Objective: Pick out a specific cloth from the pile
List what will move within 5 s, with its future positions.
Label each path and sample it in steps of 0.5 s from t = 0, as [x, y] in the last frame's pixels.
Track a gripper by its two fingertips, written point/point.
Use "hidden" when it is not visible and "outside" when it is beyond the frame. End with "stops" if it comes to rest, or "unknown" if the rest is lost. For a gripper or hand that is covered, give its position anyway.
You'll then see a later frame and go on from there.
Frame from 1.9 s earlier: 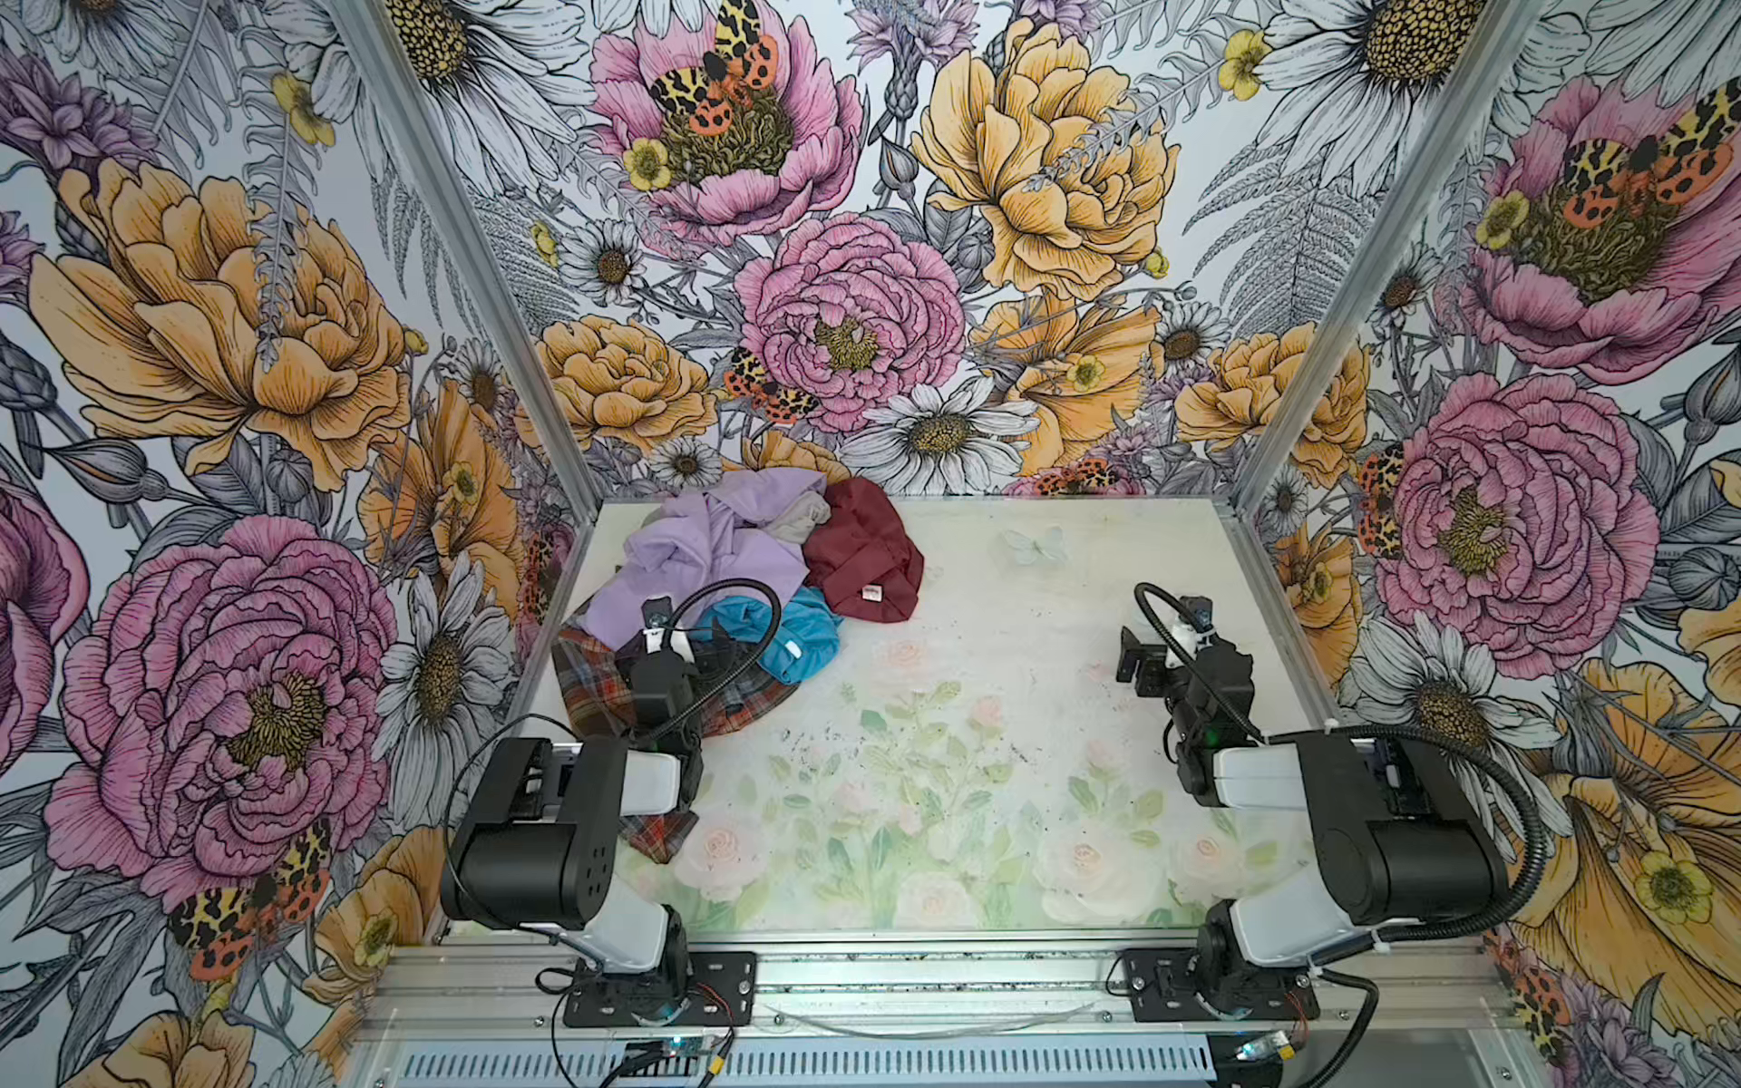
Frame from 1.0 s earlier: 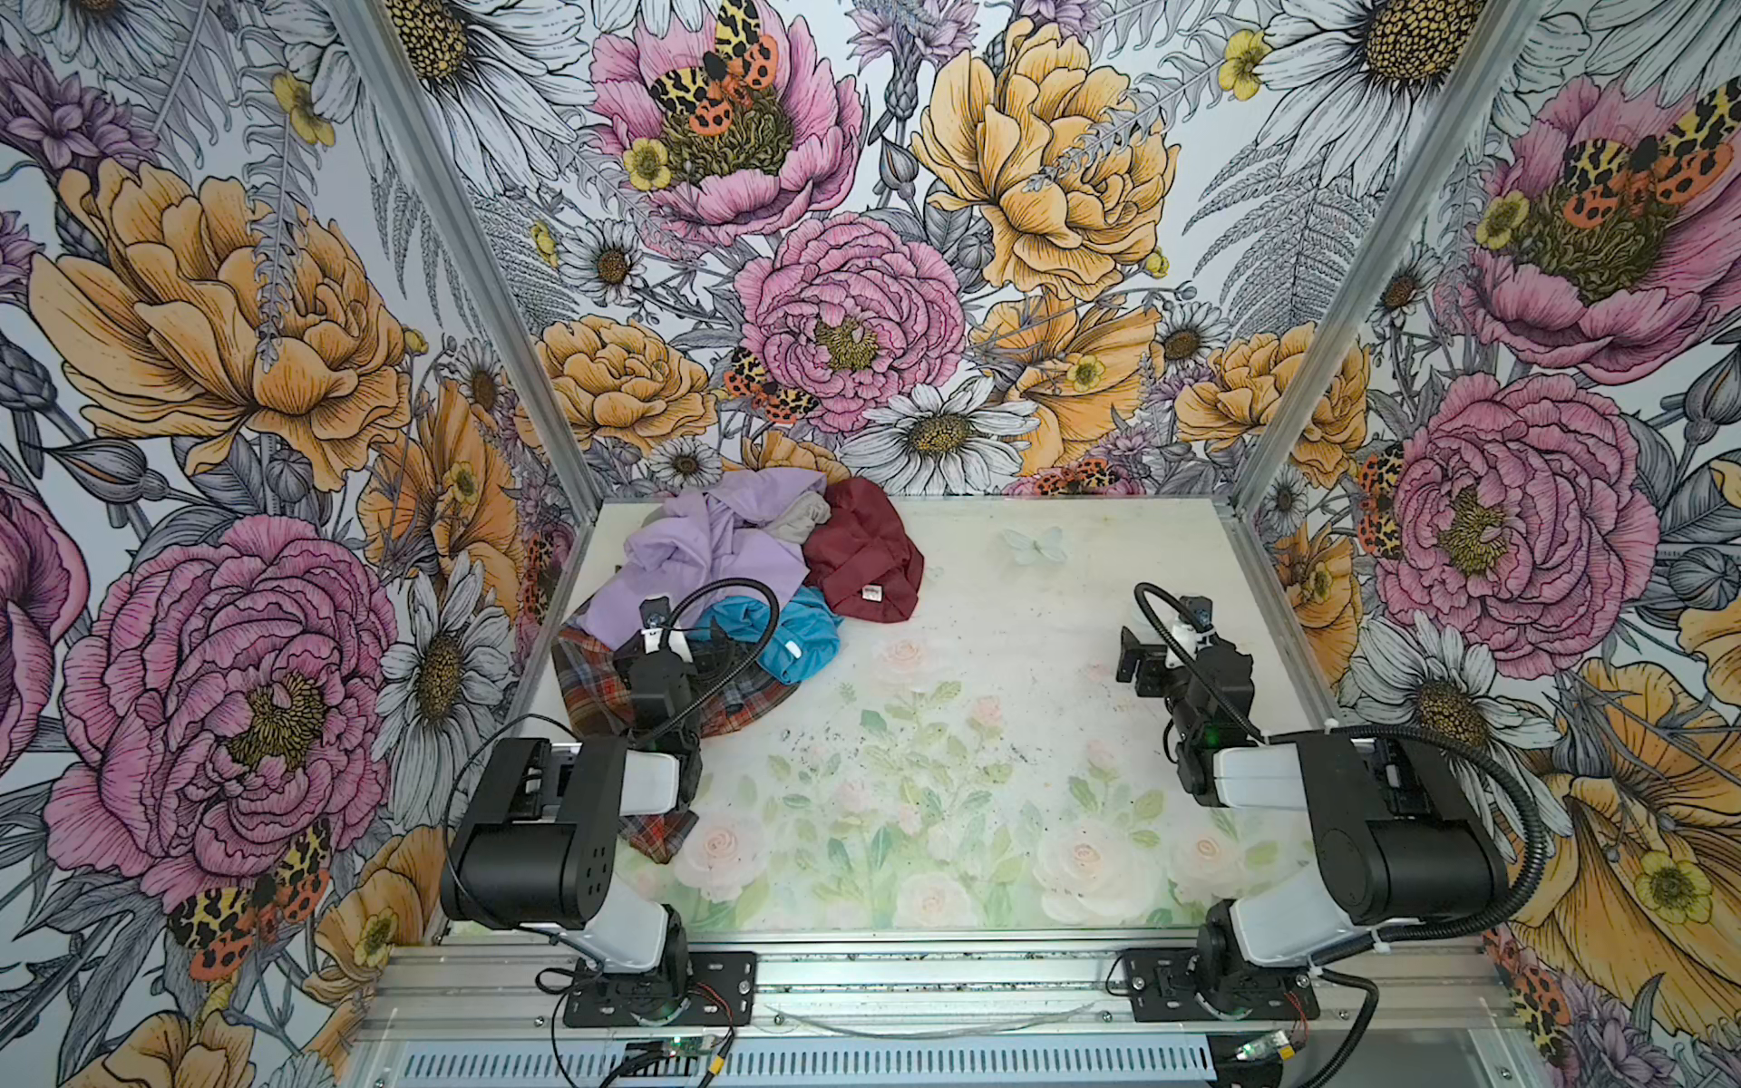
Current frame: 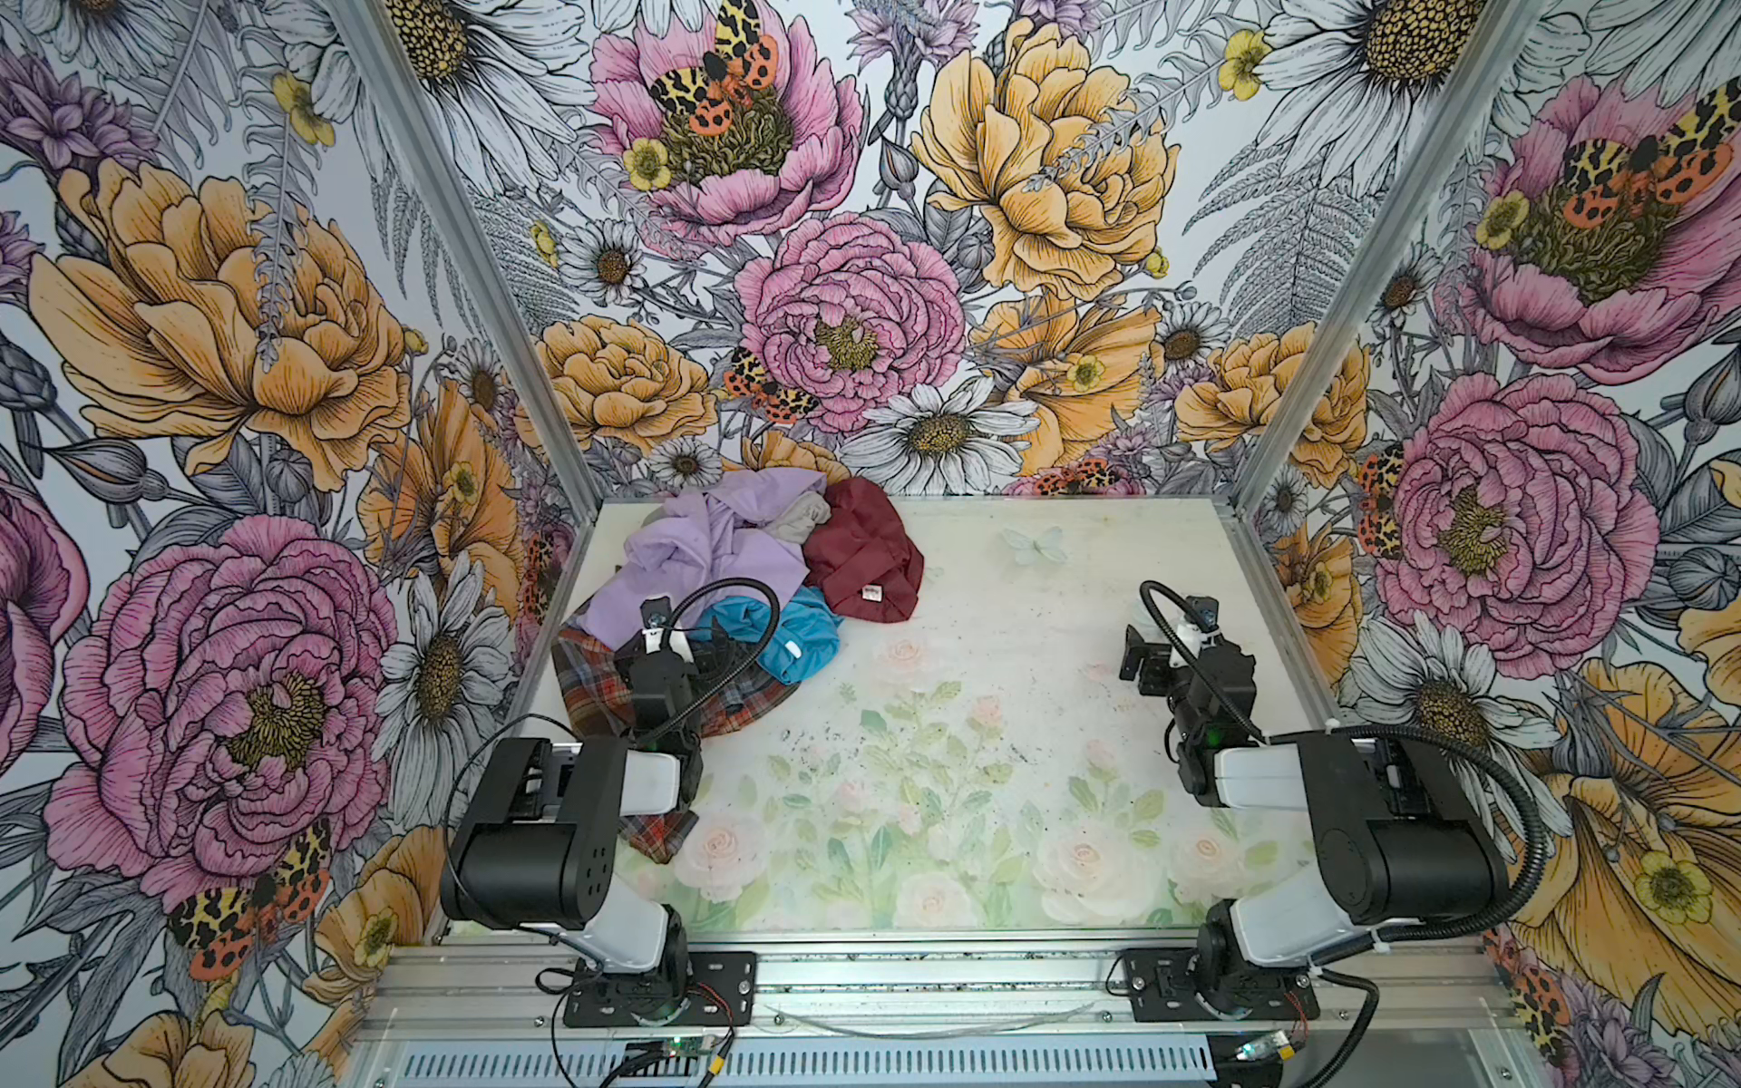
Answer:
robot's left gripper: [645, 633]/[715, 621] [650, 634]/[720, 623] [646, 634]/[717, 622] [657, 601]/[730, 594] [668, 578]/[743, 570] [754, 575]/[824, 575] [830, 559]/[893, 553] [847, 554]/[905, 544] [840, 561]/[897, 550] [856, 568]/[857, 567] [863, 471]/[866, 470]
robot's right gripper: [1132, 628]/[1201, 633] [1130, 636]/[1201, 641] [1125, 646]/[1198, 648] [1143, 630]/[1222, 640] [1127, 560]/[1204, 577] [1020, 601]/[1087, 610] [1041, 622]/[1110, 627] [1038, 648]/[1108, 645] stops

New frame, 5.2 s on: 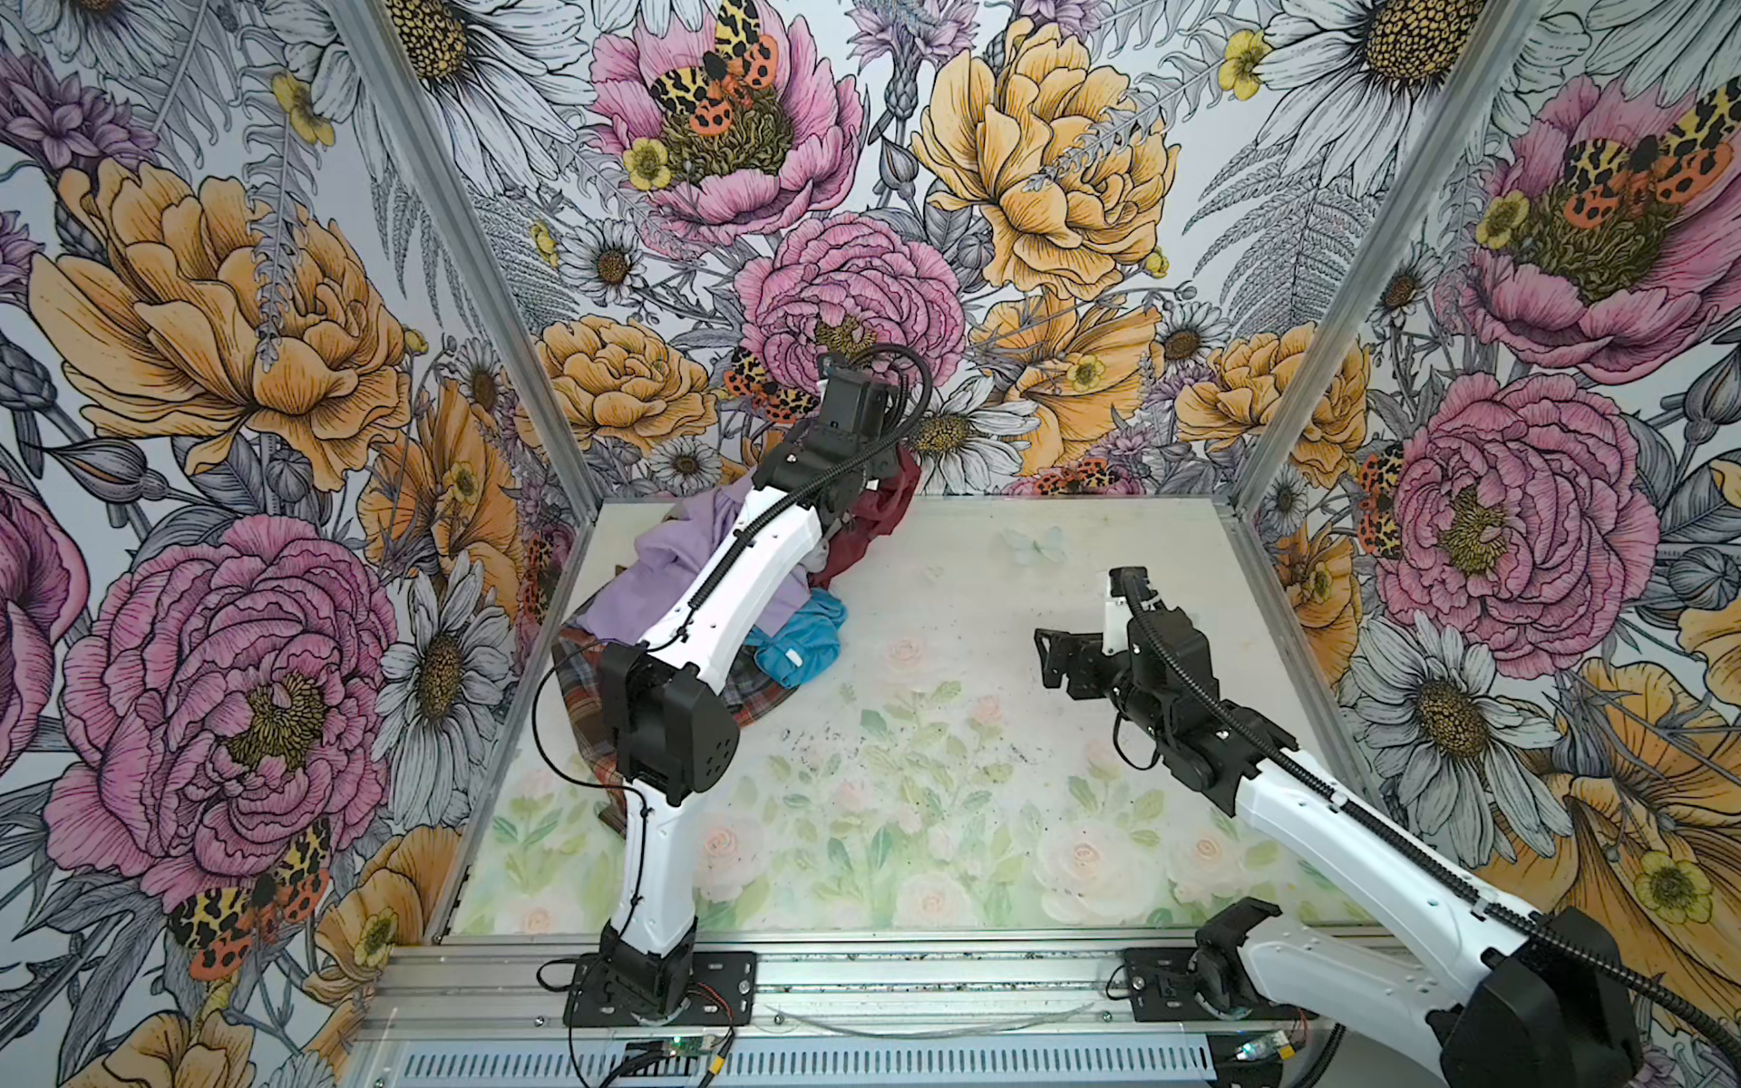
maroon shirt: [865, 503] [862, 492] [851, 487] [839, 511] [840, 516] [881, 496] [914, 477] [951, 465] [1035, 463] [1151, 469] [1238, 470]
grey cloth: [802, 536] [813, 544] [810, 554] [805, 561] [802, 563] hidden hidden [824, 552] [827, 559] stops
robot's left gripper: [858, 442]/[862, 441] [856, 420]/[860, 419] [844, 429]/[848, 428] [837, 487]/[841, 486] [832, 504]/[836, 503] [813, 528]/[853, 522] [799, 560]/[849, 556] [782, 570]/[832, 566] [780, 583]/[831, 579] [794, 592]/[845, 589] [807, 595]/[858, 593]
robot's right gripper: [1038, 633]/[1103, 631] [1011, 608]/[1076, 604] [893, 569]/[955, 554] [800, 502]/[859, 496] [843, 491]/[846, 492] [901, 490]/[902, 493] [945, 460]/[946, 464] [995, 428]/[996, 432] [1083, 406]/[1083, 410] [1218, 417]/[1219, 421] [1295, 400]/[1296, 405]

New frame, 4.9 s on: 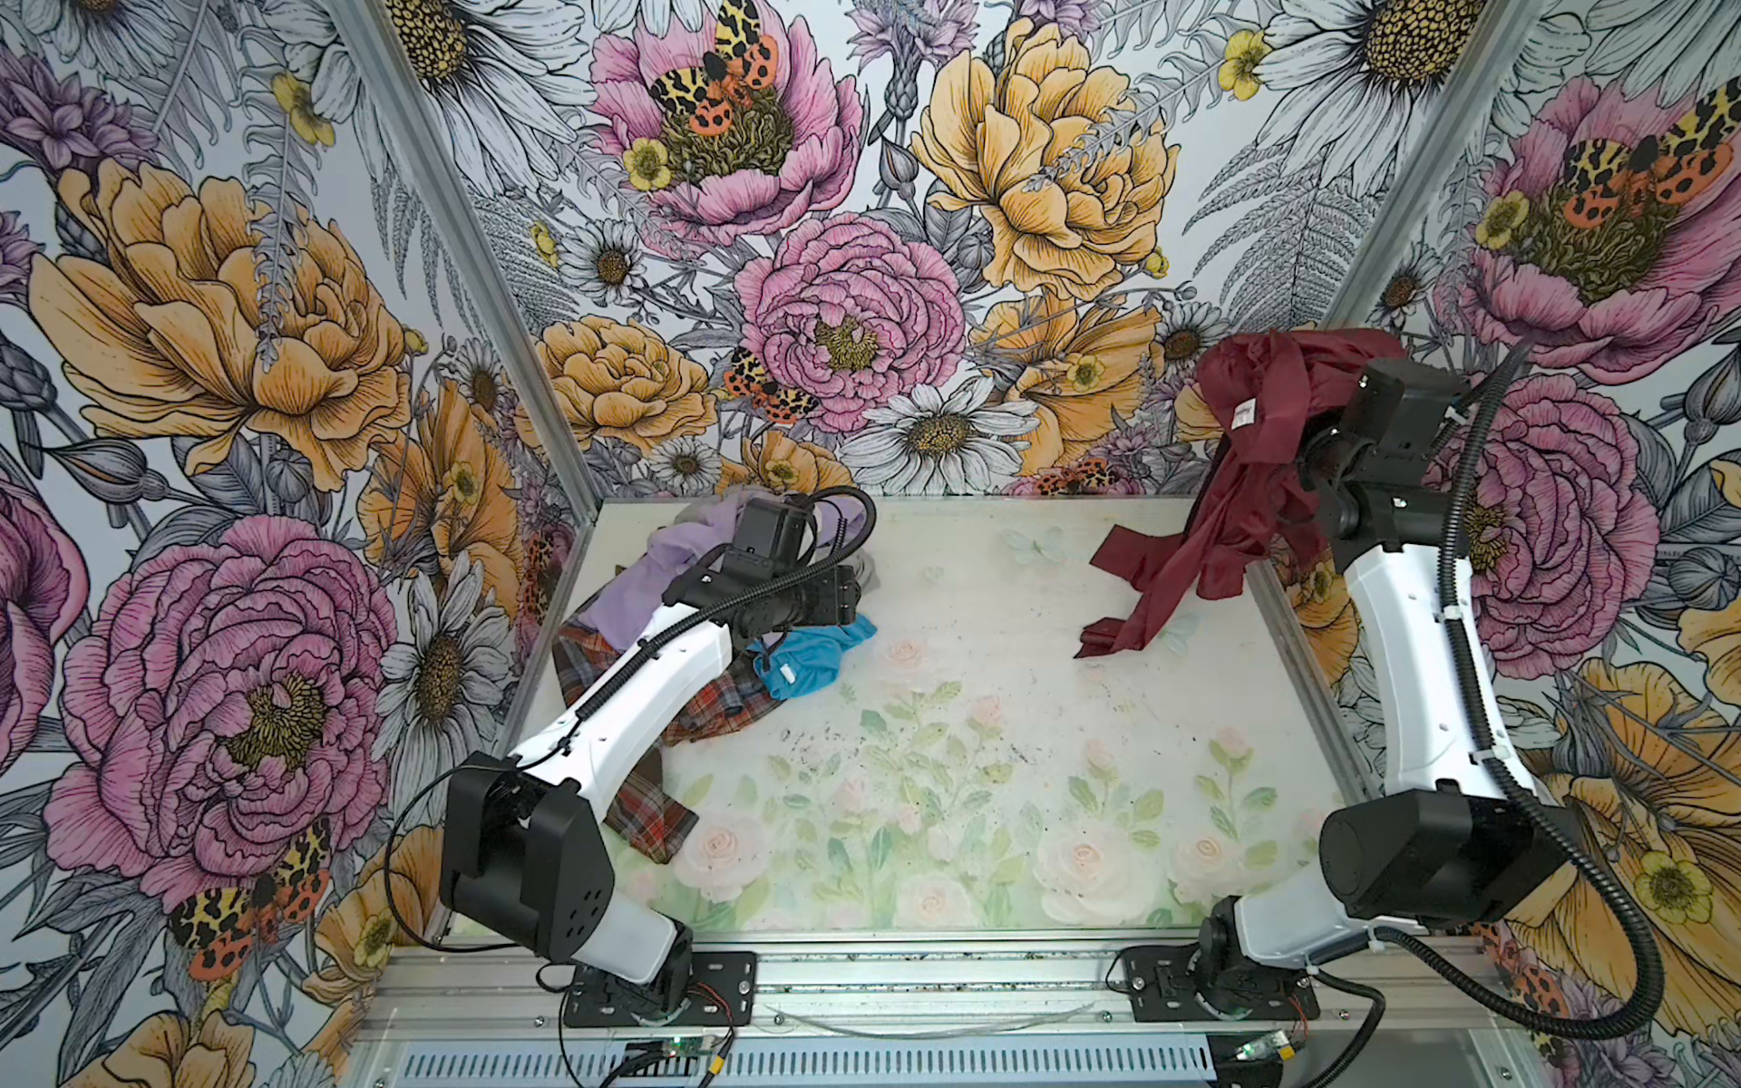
maroon shirt: [1246, 465] [1188, 510] [1156, 570] [1153, 611] [1145, 616] [1137, 615] [1133, 614] stops
robot's left gripper: [807, 594]/[858, 593] [808, 596]/[860, 595] [800, 591]/[852, 589] [797, 589]/[849, 587] [798, 588]/[850, 586] [792, 586]/[844, 583] [788, 587]/[841, 584] [749, 590]/[818, 585] [673, 582]/[749, 568] [630, 610]/[705, 592] [636, 623]/[708, 609]
robot's right gripper: [1301, 398]/[1302, 403] [1215, 437]/[1218, 441] [1205, 544]/[1208, 547] [1195, 589]/[1199, 592] [1157, 613]/[1161, 614] [1130, 617]/[1154, 625] [1134, 555]/[1186, 572] [1147, 519]/[1216, 535] [1186, 539]/[1268, 553] [1172, 608]/[1248, 624] [1158, 627]/[1232, 640]

